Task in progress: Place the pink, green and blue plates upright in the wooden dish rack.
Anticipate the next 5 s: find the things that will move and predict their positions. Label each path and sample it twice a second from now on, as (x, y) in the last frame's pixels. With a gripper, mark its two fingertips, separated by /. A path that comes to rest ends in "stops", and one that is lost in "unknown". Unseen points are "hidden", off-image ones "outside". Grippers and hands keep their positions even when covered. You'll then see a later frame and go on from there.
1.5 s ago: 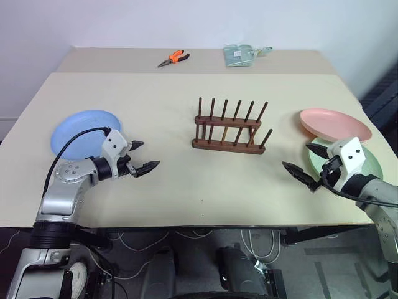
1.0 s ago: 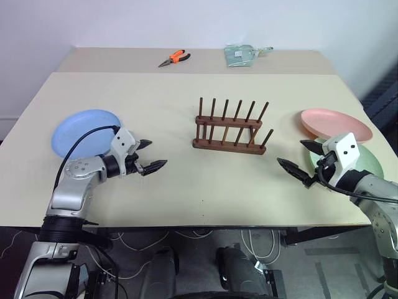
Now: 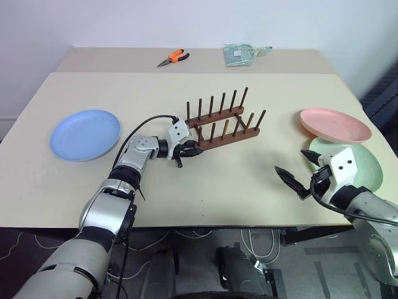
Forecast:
wooden dish rack: (224, 122) (225, 129) (227, 136) (228, 142) (230, 129) (229, 125) stops
pink plate: (335, 125) (335, 125) (335, 125) (335, 125) (335, 125) (335, 125) (335, 124) (315, 100) (277, 67) (278, 83) (271, 104)
left gripper: (203, 151)/(198, 143) (201, 161)/(197, 155) (198, 172)/(196, 167) (199, 176)/(198, 173) (202, 156)/(200, 153) (205, 157)/(204, 154) (220, 155)/(219, 152) (209, 150)/(207, 147) (190, 145)/(188, 141) (192, 147)/(191, 144) (194, 149)/(193, 146)
right gripper: (274, 166)/(300, 150) (270, 171)/(287, 159) (266, 175)/(275, 169) (261, 178)/(262, 174) (258, 156)/(260, 153) (311, 146)/(326, 131) (334, 142)/(339, 134) (309, 126)/(312, 124) (271, 98)/(275, 97) (277, 104)/(283, 99) (280, 117)/(297, 101)

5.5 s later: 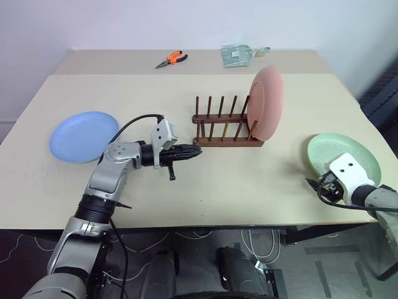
pink plate: (266, 103) (266, 103) (267, 103) (267, 103) (268, 104) (277, 105) stops
green plate: (344, 162) (356, 155) (307, 28) (237, 72) (241, 93) (237, 102) stops
blue plate: (86, 135) (86, 135) (86, 135) (86, 135) (86, 135) (86, 135) (87, 135) (89, 134) (141, 97) (165, 88) (176, 88)
left gripper: (202, 151)/(201, 148) (200, 151)/(199, 148) (189, 142)/(188, 139) (188, 142)/(186, 140) (185, 141)/(180, 136) (168, 130)/(150, 113) (66, 129)/(53, 123) (64, 145)/(60, 141) (110, 92)/(109, 88) (133, 80)/(132, 76) (148, 93)/(136, 90)
right gripper: (305, 178)/(326, 166) (328, 167)/(331, 163) (299, 29)/(307, 27) (239, 63)/(244, 63) (244, 70)/(253, 66) (236, 63)/(266, 42) (182, 134)/(197, 97) (177, 144)/(191, 106) (175, 141)/(182, 104) (171, 129)/(171, 118) (177, 112)/(176, 109)

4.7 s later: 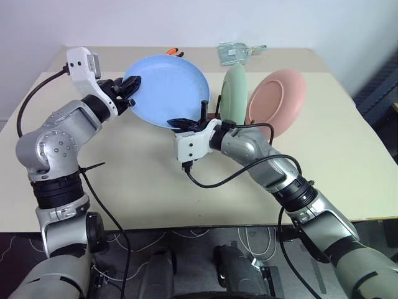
blue plate: (165, 92) (183, 85) (200, 78) (208, 80) (204, 96) (211, 97) (220, 104) (219, 104) (216, 103) (210, 102) (207, 102)
left gripper: (141, 77)/(130, 78) (152, 103)/(140, 98) (164, 129)/(149, 118) (171, 145)/(155, 130) (173, 146)/(156, 131) (176, 148)/(160, 132) (180, 150)/(165, 134) (182, 155)/(169, 139) (183, 159)/(170, 142) stops
right gripper: (169, 125)/(167, 121) (182, 104)/(183, 101) (195, 82)/(199, 82) (197, 68)/(208, 69) (181, 66)/(206, 69) (208, 68)/(238, 53) (237, 83)/(262, 66) (230, 112)/(241, 104) (232, 130)/(234, 127) (248, 130)/(250, 127) (252, 133)/(254, 130)

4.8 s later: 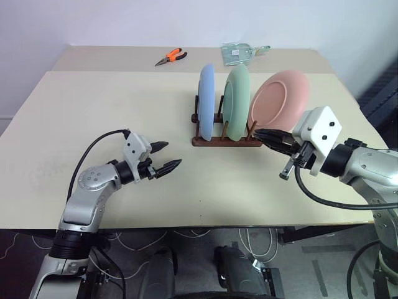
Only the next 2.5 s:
right gripper: (252, 133)/(254, 130) (252, 134)/(254, 131) (252, 134)/(254, 131) (257, 132)/(259, 129) (280, 120)/(282, 116) (288, 107)/(291, 102)

